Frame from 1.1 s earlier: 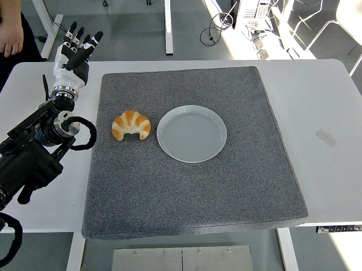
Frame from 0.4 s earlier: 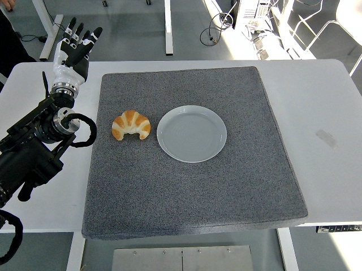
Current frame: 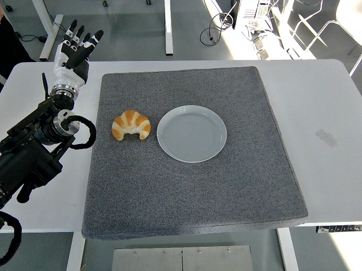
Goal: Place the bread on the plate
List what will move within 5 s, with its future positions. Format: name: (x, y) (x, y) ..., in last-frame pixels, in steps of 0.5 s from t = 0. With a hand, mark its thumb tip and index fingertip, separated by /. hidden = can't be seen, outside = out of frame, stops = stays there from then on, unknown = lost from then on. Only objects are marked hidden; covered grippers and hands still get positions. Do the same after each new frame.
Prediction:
black and white robot hand: (102, 31)/(76, 20) (105, 33)/(79, 19) (109, 22)/(78, 0) (130, 46)/(109, 7) (139, 93)/(134, 46) (126, 121)/(133, 75) (118, 136)/(127, 93) (123, 137)/(133, 95) (127, 138)/(136, 100) (130, 135)/(139, 111) (132, 131)/(141, 111)

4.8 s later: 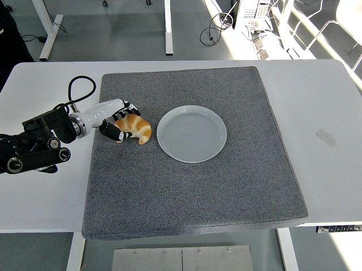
croissant: (132, 128) (135, 119) (136, 95) (167, 100) (188, 111) (188, 126) (188, 130) (194, 129) (197, 128) stops
black and white robot hand: (131, 134)/(140, 114) (133, 124)/(142, 105) (135, 101)/(143, 81) (165, 106)/(176, 86) (186, 116)/(198, 98) (186, 131)/(197, 113) (187, 134)/(197, 117) (192, 120)/(200, 92) (184, 90)/(183, 55) (152, 44)/(134, 16) (114, 31)/(90, 16)

